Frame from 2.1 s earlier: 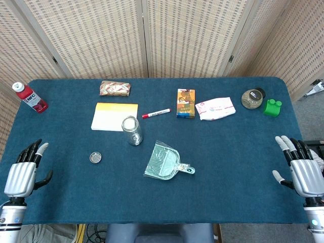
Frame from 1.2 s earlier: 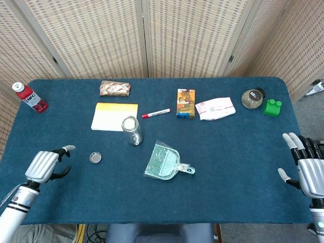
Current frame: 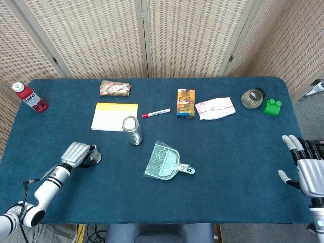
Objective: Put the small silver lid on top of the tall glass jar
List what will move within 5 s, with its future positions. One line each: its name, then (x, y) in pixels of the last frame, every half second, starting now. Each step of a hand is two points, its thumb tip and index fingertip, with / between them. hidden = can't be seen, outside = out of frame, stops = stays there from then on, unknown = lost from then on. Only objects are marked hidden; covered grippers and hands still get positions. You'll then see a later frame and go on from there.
small silver lid: (96, 157) (96, 157) (95, 158) (94, 158) (94, 149) (100, 133) (110, 125) (125, 124) stops
left robot hand: (94, 161)/(96, 154) (95, 160)/(95, 154) (95, 160)/(95, 155) (93, 160)/(92, 155) (93, 150)/(91, 146) (98, 133)/(96, 129) (109, 125)/(106, 123) (125, 123)/(121, 121) (128, 120)/(126, 118) (126, 119)/(124, 117) (124, 120)/(124, 116)
right robot hand: (279, 171)/(284, 136) (282, 172)/(287, 137) (283, 172)/(288, 138) (282, 172)/(287, 137) (280, 173)/(284, 139) (274, 176)/(274, 142) (268, 179)/(266, 145) (269, 179)/(267, 145) (270, 179)/(269, 145) stops

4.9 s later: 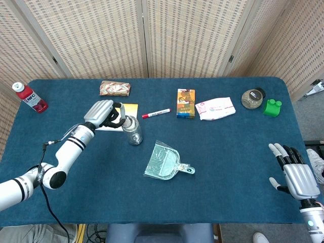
left robot hand: (125, 119)/(123, 117) (124, 122)/(126, 112) (125, 122)/(128, 110) (125, 121)/(128, 109) (120, 115)/(124, 112) (117, 115)/(124, 117) (118, 117)/(127, 118) (120, 117)/(129, 118) (122, 118)/(129, 119) (124, 120)/(132, 121) (125, 119)/(132, 120)

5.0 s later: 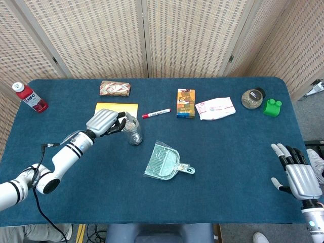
left robot hand: (125, 119)/(132, 120) (124, 120)/(130, 121) (124, 123)/(129, 123) (124, 122)/(129, 123) (123, 122)/(128, 123) (123, 122)/(127, 122) (118, 118)/(124, 118) (102, 117)/(106, 112) (77, 135)/(78, 122) (61, 155)/(61, 138) (57, 164)/(57, 147)
right robot hand: (272, 178)/(272, 145) (272, 178)/(272, 144) (272, 178)/(272, 145) (272, 179)/(272, 145) (272, 179)/(272, 145) (272, 178)/(272, 145) (272, 177)/(273, 144) (275, 176)/(275, 142) (271, 175)/(271, 141) (267, 174)/(265, 140) (267, 175)/(265, 141)

